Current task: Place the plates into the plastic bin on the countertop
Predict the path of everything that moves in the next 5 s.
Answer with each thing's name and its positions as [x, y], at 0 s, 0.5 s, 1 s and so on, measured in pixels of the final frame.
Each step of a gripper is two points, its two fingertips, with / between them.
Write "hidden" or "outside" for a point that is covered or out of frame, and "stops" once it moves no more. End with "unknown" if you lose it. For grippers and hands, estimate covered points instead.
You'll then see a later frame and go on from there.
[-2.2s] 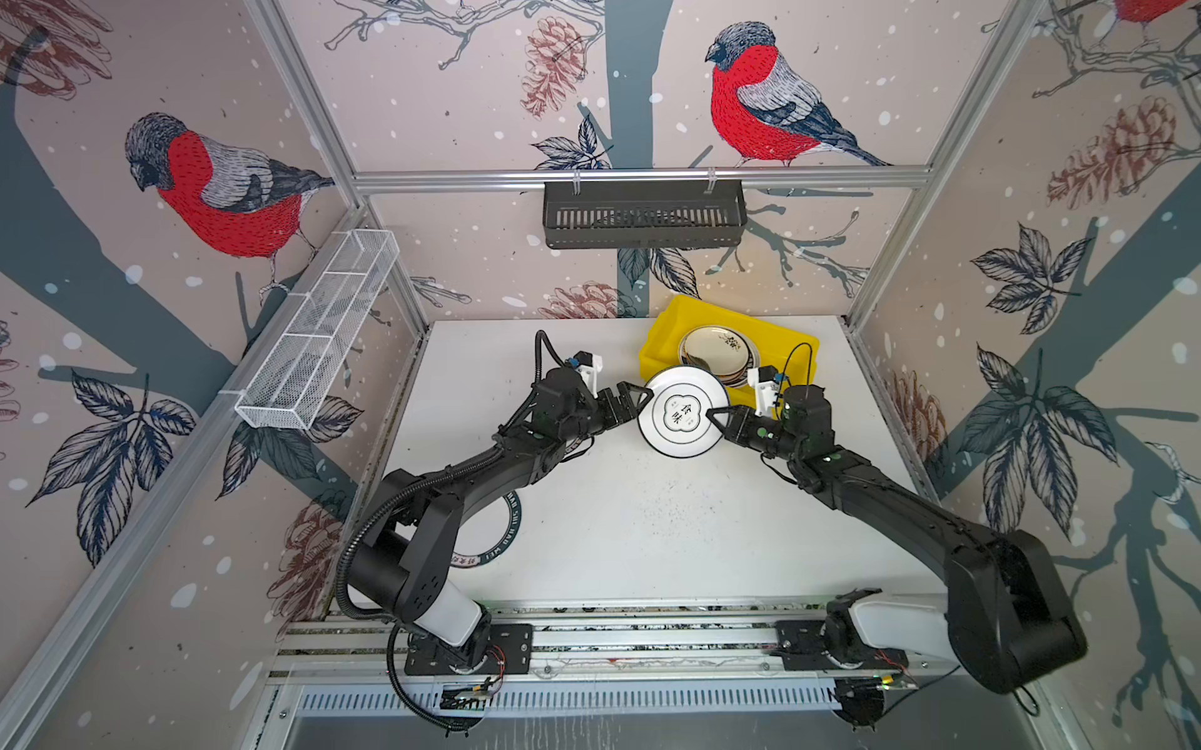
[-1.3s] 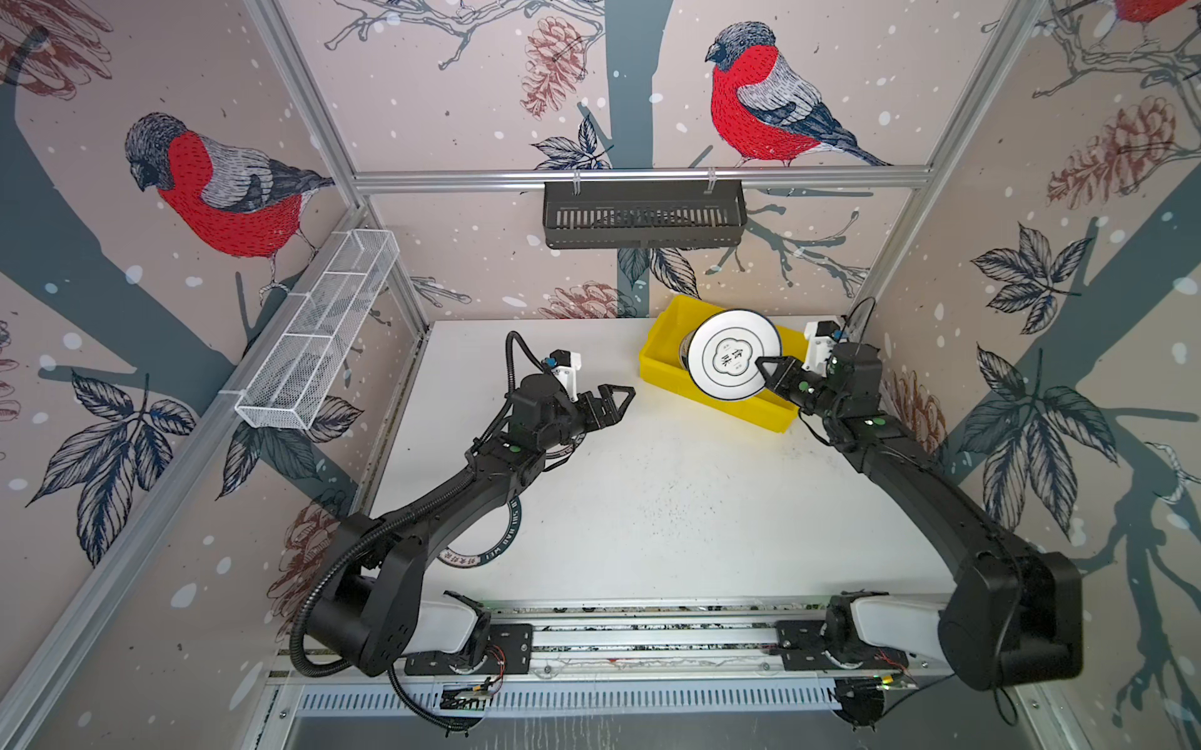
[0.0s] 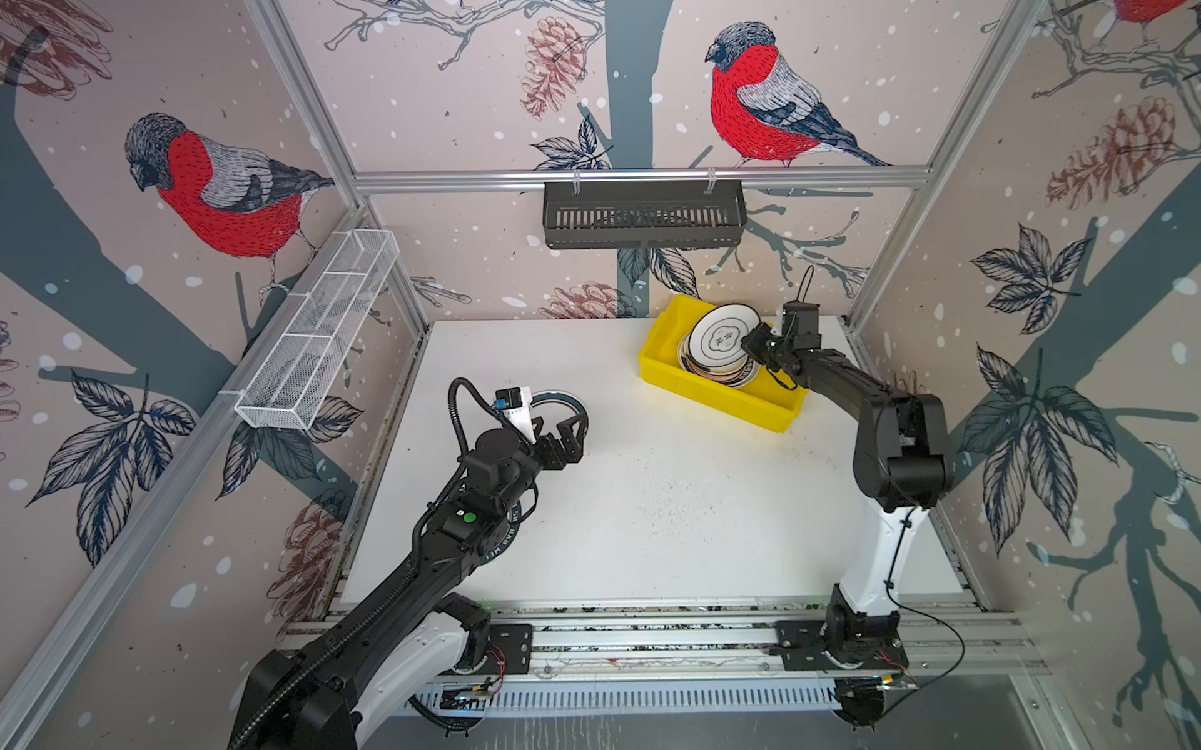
left gripper: [587, 418]/[578, 456] [584, 418]/[574, 457] [587, 418]/[578, 457] [587, 418]/[580, 457] [587, 418]/[581, 454] [572, 417]/[572, 449] [543, 414]/[553, 442] [537, 411]/[548, 439] [535, 414]/[544, 444] [525, 414]/[537, 441] [535, 408]/[541, 427]
right gripper: [741, 339]/[747, 349] [724, 336]/[739, 354] [724, 330]/[739, 313] [717, 338]/[728, 316] [720, 347]/[731, 322] [734, 378]/[746, 351] [756, 423]/[768, 401] [771, 429]/[775, 456] [768, 437]/[773, 465] stops

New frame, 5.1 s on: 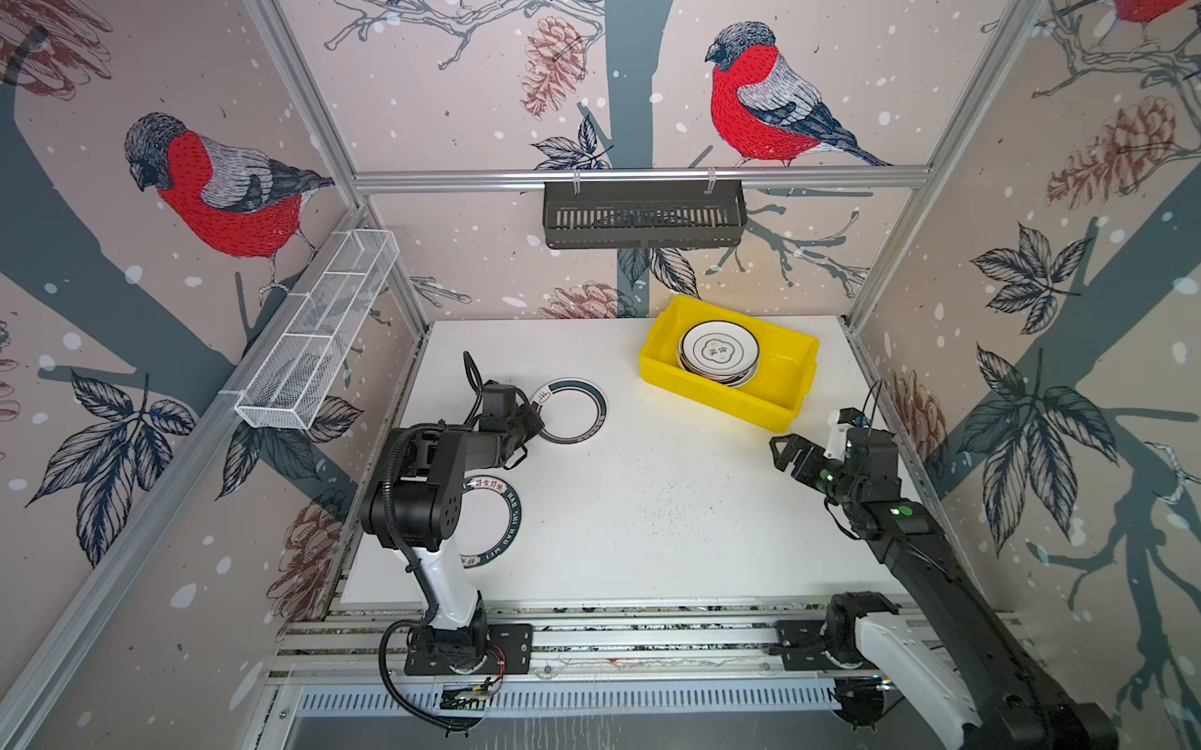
white plate with green and red rim: [569, 411] [576, 411] [579, 416] [589, 422] [624, 407] [653, 387] [672, 377] [677, 378] [683, 383] [701, 364] [716, 344]
left gripper: [537, 407]/[542, 424] [542, 411]/[546, 422] [542, 418]/[547, 427] [552, 422]/[555, 429] [581, 407]/[582, 412] [608, 384]/[608, 390] [628, 373]/[628, 378] [634, 372]/[634, 378] [644, 377]/[640, 386] [648, 366]/[634, 387] [637, 364]/[620, 396]
right gripper: [769, 439]/[777, 467] [769, 439]/[777, 469] [759, 438]/[772, 466] [739, 426]/[759, 453] [705, 406]/[727, 433] [699, 394]/[719, 418] [700, 389]/[715, 407] [709, 386]/[717, 397] [708, 385]/[715, 394] [723, 367]/[729, 375] [736, 348]/[742, 357]

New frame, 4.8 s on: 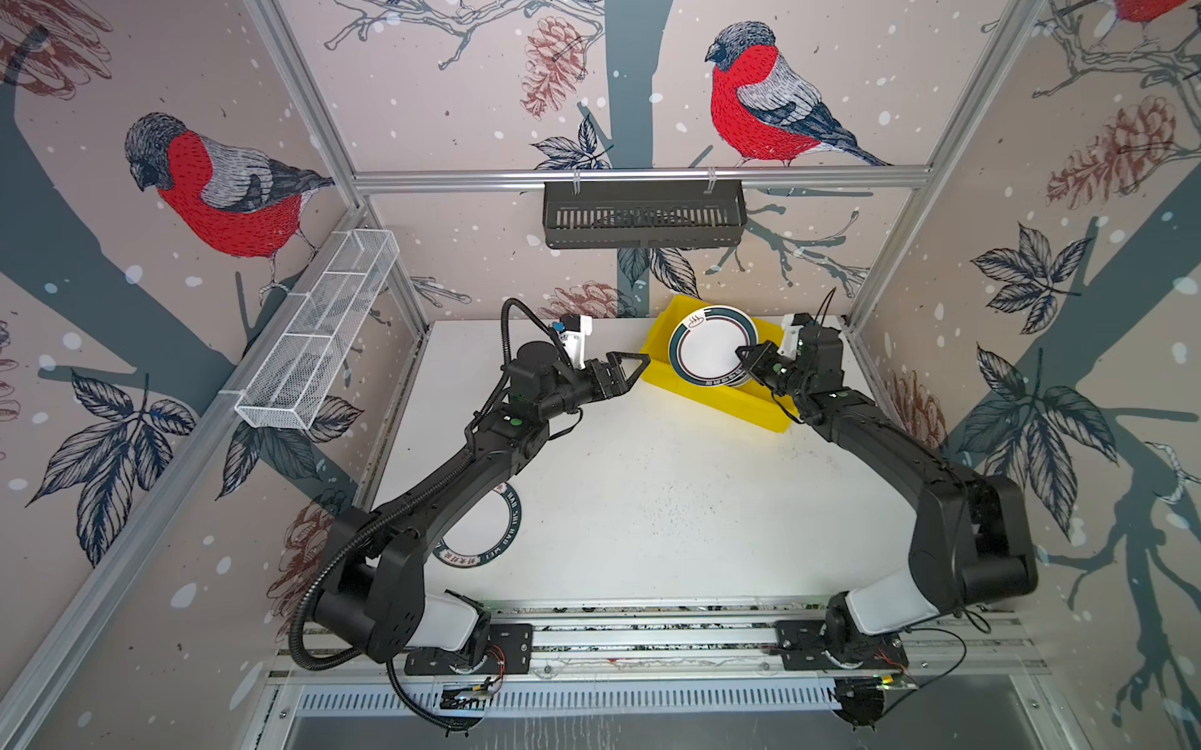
left gripper: [649, 356]/[629, 386] [619, 377]/[606, 411] [612, 373]/[600, 409] [606, 372]/[596, 407] [596, 366]/[588, 405] [570, 390]/[570, 424] [548, 418]/[558, 450] [539, 448]/[552, 478] [537, 455]/[550, 485] [530, 470]/[545, 498] [541, 465]/[554, 493]
right gripper: [736, 351]/[741, 360] [738, 343]/[743, 352] [728, 345]/[741, 356] [725, 340]/[745, 328] [723, 329]/[744, 307] [726, 391]/[729, 363] [732, 439]/[726, 410] [734, 446]/[728, 414] [735, 448]/[726, 414] [730, 443]/[719, 411] [730, 438]/[720, 407]

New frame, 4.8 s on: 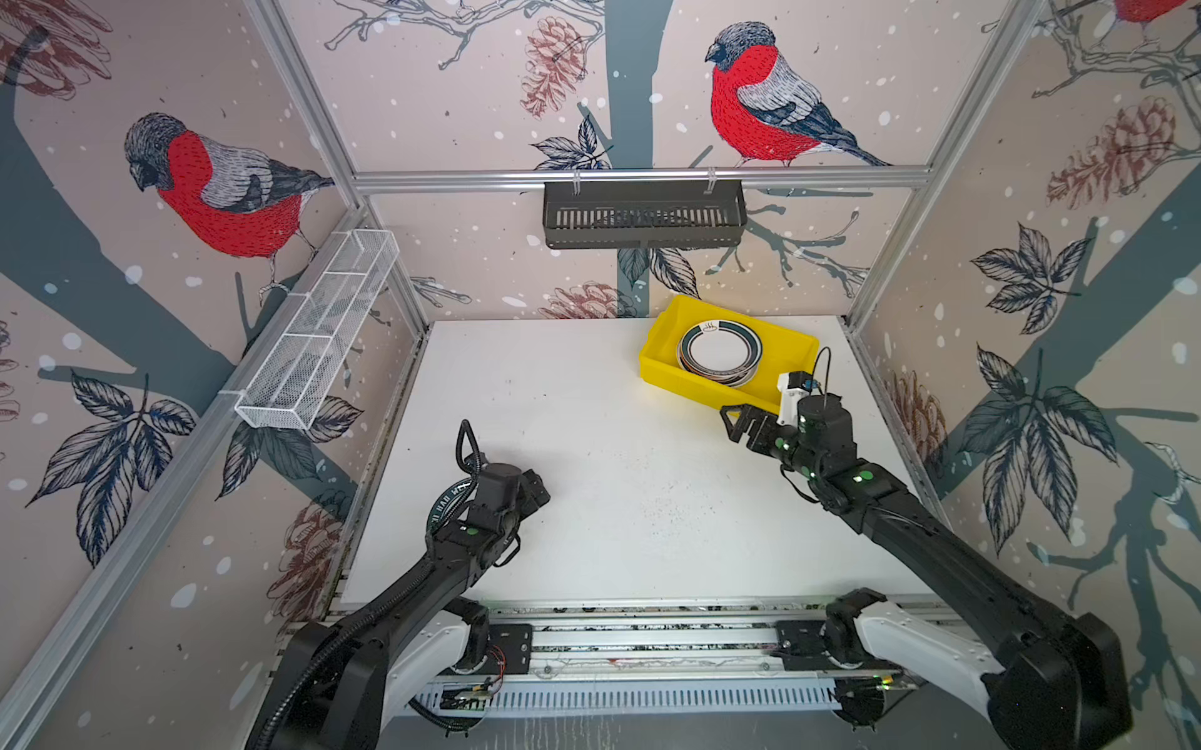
white plate with lettered green rim: [471, 519] [499, 501] [529, 476] [541, 471] [542, 472] [542, 472] [542, 472] [545, 470] [554, 454] [572, 450] [585, 424]
left gripper: [533, 471]/[548, 499] [558, 454]/[566, 480] [581, 434]/[585, 461] [586, 420]/[591, 448] [560, 425]/[571, 453] [523, 452]/[538, 480] [500, 472]/[519, 500] [504, 470]/[518, 494] [518, 465]/[524, 474] [533, 456]/[535, 461] [546, 429]/[548, 435]
right gripper: [732, 441]/[721, 409] [728, 432]/[718, 403] [722, 419]/[714, 391] [711, 408]/[704, 380] [698, 398]/[692, 371] [703, 396]/[696, 370] [716, 401]/[707, 376] [725, 403]/[716, 379] [730, 405]/[721, 381] [708, 414]/[692, 392] [685, 424]/[668, 401]

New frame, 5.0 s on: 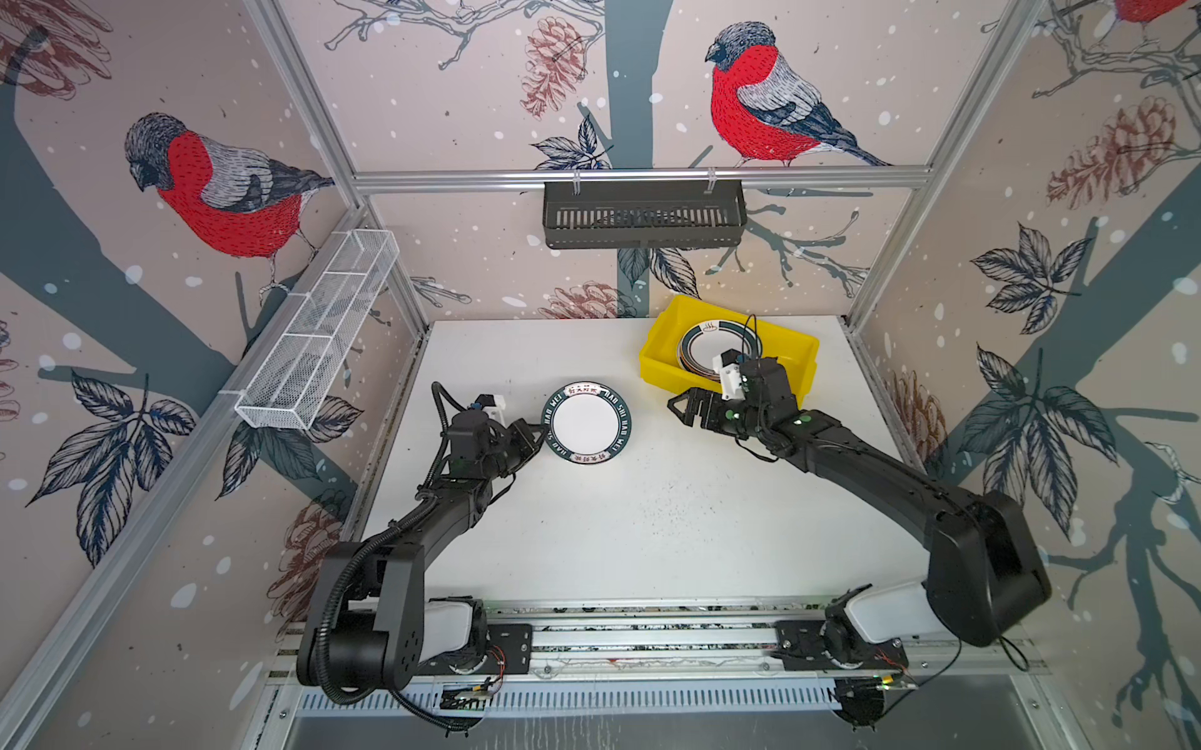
white plate with lettered green rim: [585, 424] [613, 411] [636, 402] [649, 403] [663, 404] [697, 398] [734, 385] [740, 371] [744, 353] [730, 347] [723, 347]
left gripper: [546, 429]/[548, 435] [572, 413]/[573, 419] [595, 400]/[593, 407] [607, 396]/[601, 409] [620, 392]/[609, 410] [616, 391]/[602, 414] [595, 395]/[581, 426] [575, 405]/[567, 440] [564, 411]/[560, 448] stops
right gripper: [685, 424]/[668, 401] [678, 422]/[662, 401] [676, 419]/[661, 402] [686, 417]/[675, 404] [696, 415]/[689, 406] [726, 409]/[722, 401] [759, 401]/[754, 392] [764, 389]/[759, 381] [762, 374]/[760, 366] [749, 365]/[745, 356] [734, 359]/[738, 341]

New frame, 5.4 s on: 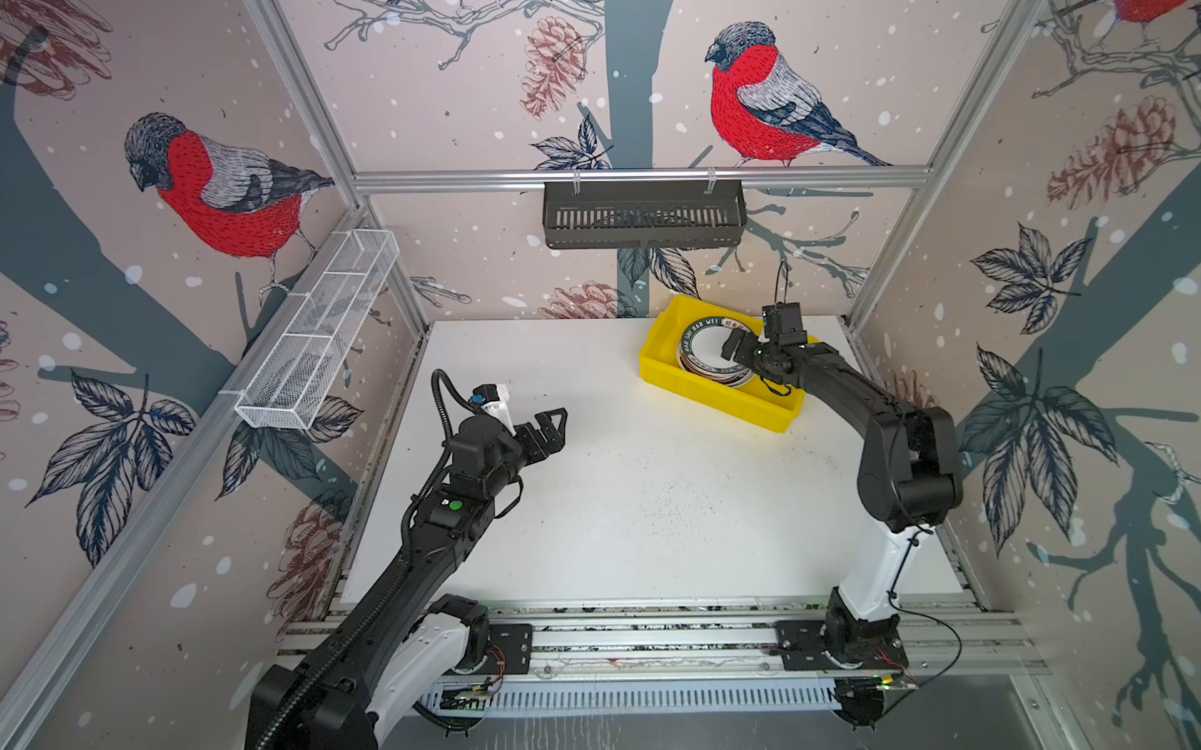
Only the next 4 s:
left gripper: [565, 409]/[561, 446] [554, 408]/[554, 444] [522, 411]/[532, 447] [489, 417]/[508, 453] [488, 418]/[507, 454] [493, 412]/[508, 450] [491, 412]/[506, 452] [499, 414]/[510, 456] [507, 416]/[514, 459]
right gripper: [723, 354]/[734, 330] [727, 360]/[736, 332] [749, 380]/[759, 350] [775, 412]/[791, 381] [795, 439]/[820, 408] [805, 442]/[835, 415] [804, 442]/[832, 415] [795, 443]/[817, 412] [786, 444]/[803, 411]

